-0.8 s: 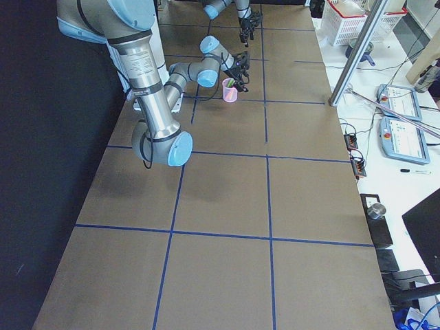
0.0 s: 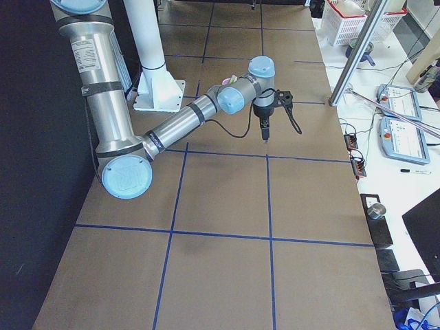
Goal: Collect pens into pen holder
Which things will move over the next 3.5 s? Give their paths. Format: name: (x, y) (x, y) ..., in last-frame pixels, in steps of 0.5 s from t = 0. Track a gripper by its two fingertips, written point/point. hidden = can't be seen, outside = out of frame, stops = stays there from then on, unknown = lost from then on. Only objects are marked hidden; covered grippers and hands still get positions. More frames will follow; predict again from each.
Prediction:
robot's left gripper: (258, 8)/(252, 13) outside outside outside outside outside stops
robot's right gripper: (263, 122)/(265, 139) (256, 152)/(260, 171) (243, 185)/(248, 207) (231, 203)/(234, 227) (228, 206)/(231, 230) stops

